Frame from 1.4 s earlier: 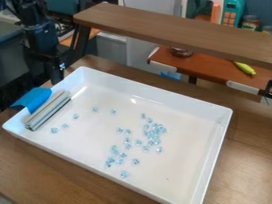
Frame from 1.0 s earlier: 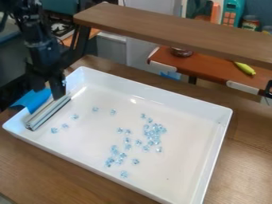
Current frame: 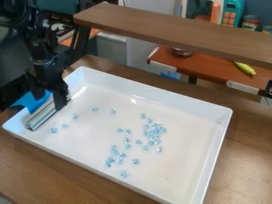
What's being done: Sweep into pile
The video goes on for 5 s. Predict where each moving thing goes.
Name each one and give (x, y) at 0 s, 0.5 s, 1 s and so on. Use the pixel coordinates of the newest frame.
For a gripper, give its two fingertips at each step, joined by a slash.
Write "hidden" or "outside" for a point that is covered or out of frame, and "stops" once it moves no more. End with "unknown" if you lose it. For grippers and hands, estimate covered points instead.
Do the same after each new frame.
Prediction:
silver metal bar: (48, 111) (48, 111) (48, 111) (48, 112) (52, 119) (72, 130) (102, 144) (144, 162) (179, 166) (145, 122) (107, 102)
blue glass beads: (129, 139) (129, 139) (129, 139) (129, 139) (130, 139) (131, 140) (134, 142) (151, 154) (156, 157) stops
black robot gripper: (38, 99)/(60, 109) (39, 102)/(56, 111) (40, 106)/(52, 112) (40, 108)/(50, 113) (42, 115)/(52, 120) (63, 125)/(74, 129) (96, 137)/(107, 142) (137, 152)/(149, 157) (170, 157)/(184, 162) (136, 114)/(148, 119) (99, 96)/(109, 100)

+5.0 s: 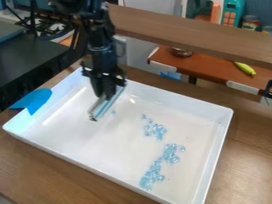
silver metal bar: (107, 102) (98, 103) (89, 105) (88, 107) (120, 116) (139, 128) (149, 144) (158, 161) (159, 175) (129, 131) (114, 135)
blue glass beads: (156, 157) (156, 157) (156, 157) (157, 157) (158, 157) (158, 162) (158, 169) (159, 177) (161, 192) stops
white plastic tray: (127, 137) (127, 137) (127, 137) (127, 137) (127, 137) (126, 139) (123, 142) (121, 145) stops
black robot gripper: (99, 96)/(109, 100) (91, 97)/(100, 101) (82, 99)/(91, 103) (82, 102)/(91, 106) (114, 109)/(123, 113) (132, 122)/(141, 127) (142, 138)/(150, 144) (150, 155)/(158, 162) (150, 167)/(157, 175) (120, 125)/(127, 131) (104, 131)/(113, 136)

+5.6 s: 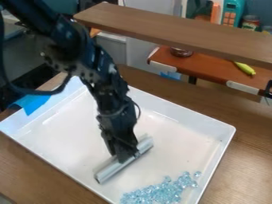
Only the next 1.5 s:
silver metal bar: (124, 159) (117, 146) (111, 133) (105, 121)
black robot gripper: (115, 155)/(124, 162) (109, 142)/(117, 148) (103, 129)/(111, 134) (96, 116)/(105, 120)

